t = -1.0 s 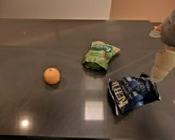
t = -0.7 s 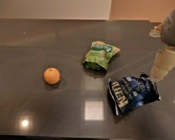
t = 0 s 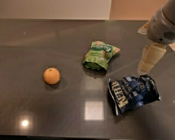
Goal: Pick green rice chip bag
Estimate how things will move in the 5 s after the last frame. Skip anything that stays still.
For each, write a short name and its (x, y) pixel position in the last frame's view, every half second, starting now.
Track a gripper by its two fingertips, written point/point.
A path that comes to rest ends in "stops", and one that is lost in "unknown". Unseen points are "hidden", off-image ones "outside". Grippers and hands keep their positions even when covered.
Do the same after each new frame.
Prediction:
green rice chip bag: (100, 56) (100, 56) (100, 56) (100, 56) (100, 56) (100, 56) (100, 56) (101, 55) (103, 52) (105, 46) (106, 39)
robot gripper: (142, 73)/(140, 32) (128, 69)/(128, 31) (115, 66)/(116, 32) (107, 65)/(110, 33) (98, 65)/(103, 36) (96, 68)/(101, 42) (95, 69)/(100, 46) (96, 66)/(100, 48) (99, 60)/(102, 49) (103, 50)/(104, 42) (105, 42)/(106, 35)

